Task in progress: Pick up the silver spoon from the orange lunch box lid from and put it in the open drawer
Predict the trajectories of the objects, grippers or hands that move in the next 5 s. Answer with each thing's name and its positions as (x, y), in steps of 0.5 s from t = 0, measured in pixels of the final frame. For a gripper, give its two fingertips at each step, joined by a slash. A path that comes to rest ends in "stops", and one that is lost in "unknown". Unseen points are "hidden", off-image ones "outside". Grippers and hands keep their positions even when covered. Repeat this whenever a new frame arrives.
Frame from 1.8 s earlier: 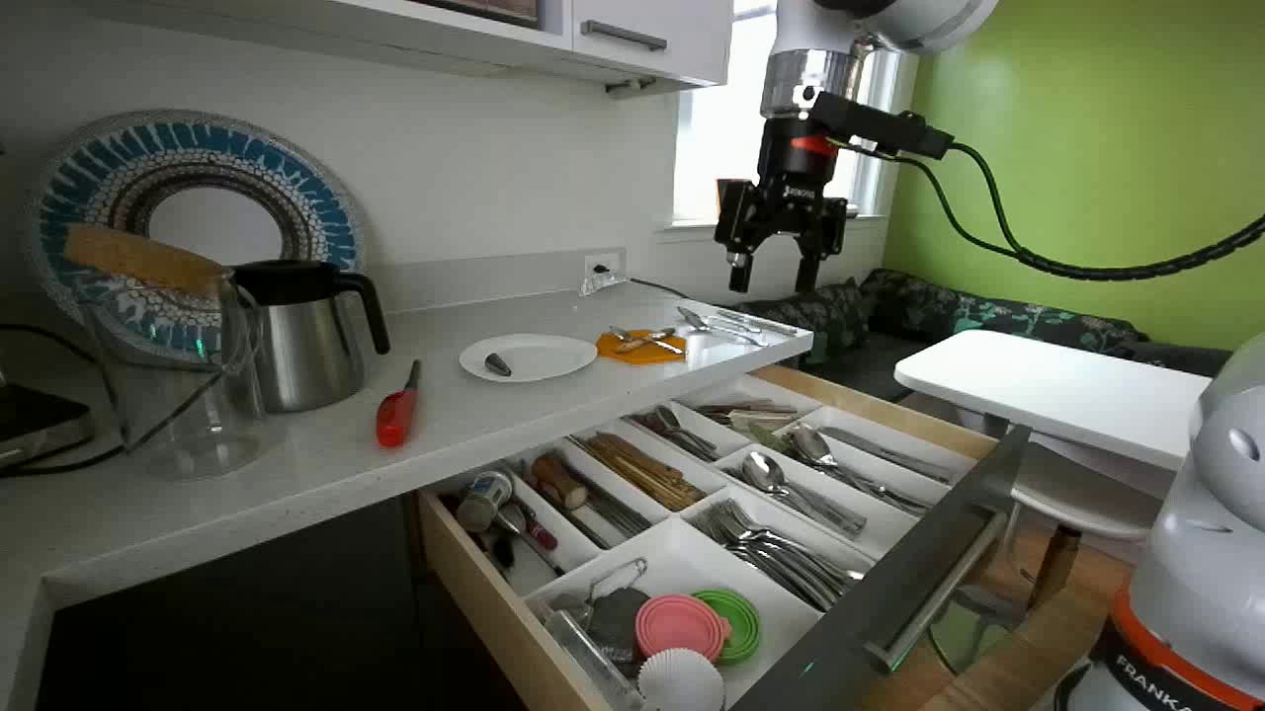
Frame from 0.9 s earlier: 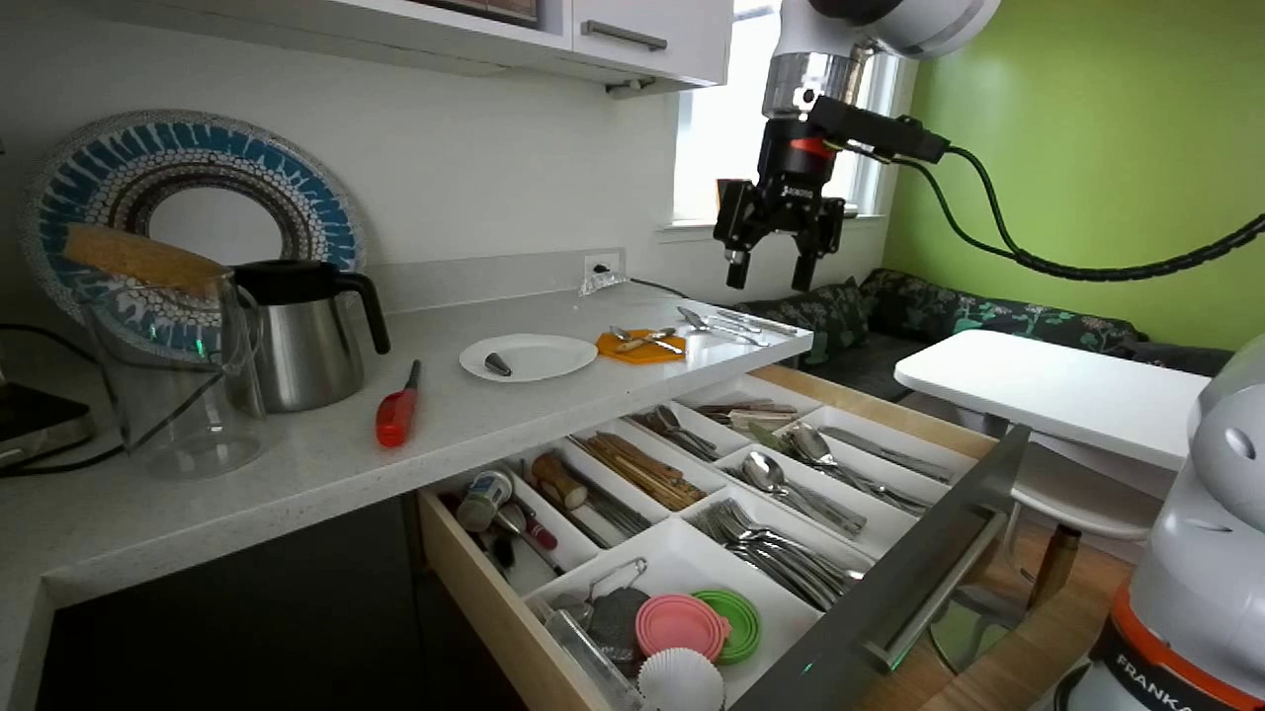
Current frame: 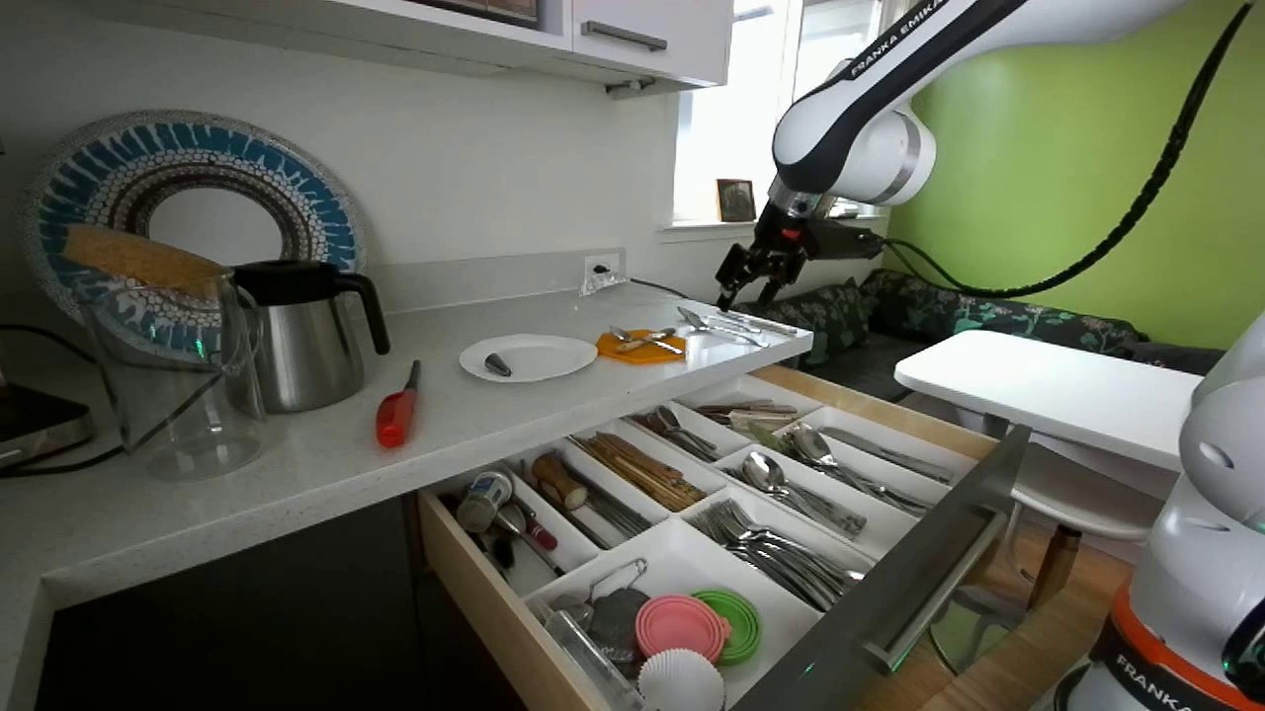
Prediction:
silver spoon: (646, 342) (646, 342) (646, 342) (646, 342) (646, 342) (646, 342) (646, 342) (647, 340) (649, 336) (649, 322) (660, 307)
gripper: (761, 304)/(723, 309) (759, 300)/(722, 304) (741, 310)/(707, 317) (716, 329)/(689, 342) (695, 337)/(676, 348) (685, 341)/(670, 349) (676, 343)/(663, 350) (672, 348)/(666, 351) (672, 347)/(668, 350) (670, 329)/(666, 331) (682, 314)/(679, 314)

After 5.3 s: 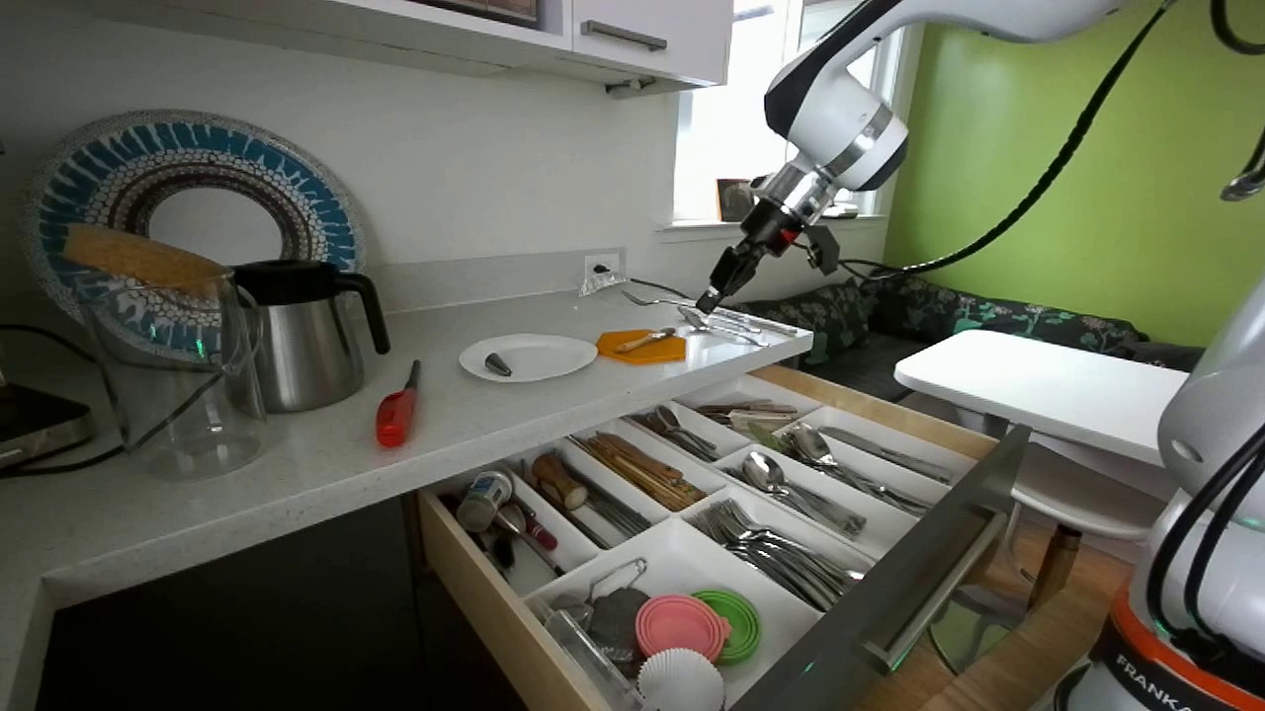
silver spoon: (672, 304) (729, 345) (787, 386) (773, 400) (748, 410) (725, 419) (719, 421) (713, 422) (695, 425) (686, 431) (683, 434)
gripper: (703, 314)/(701, 313) (776, 348)/(776, 346) (833, 389)/(833, 388) (821, 402)/(820, 403) (785, 422)/(782, 423) (751, 425)/(747, 426) (749, 425)/(745, 427) (743, 429)/(738, 430) (721, 432)/(717, 434) (711, 438)/(706, 440) (714, 443)/(706, 448)

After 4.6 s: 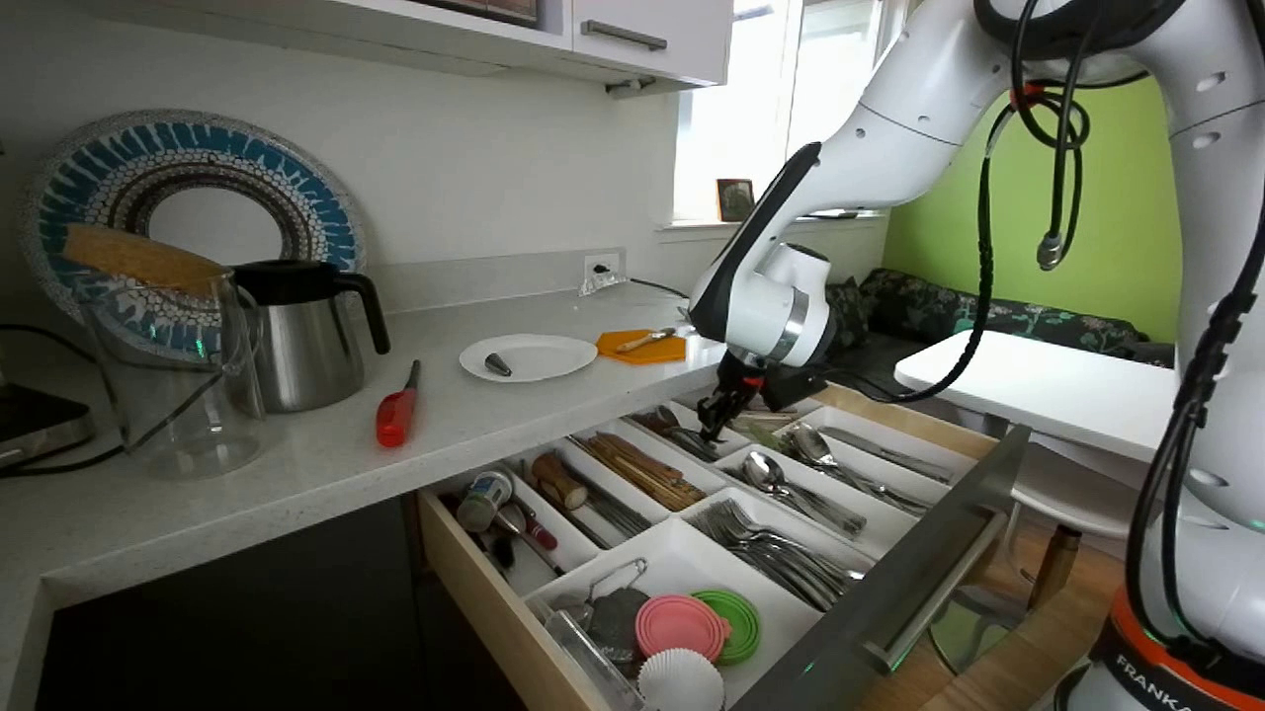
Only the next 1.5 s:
gripper: (709, 438)/(704, 440) (716, 443)/(705, 450) (720, 426)/(695, 440) (743, 406)/(713, 420)

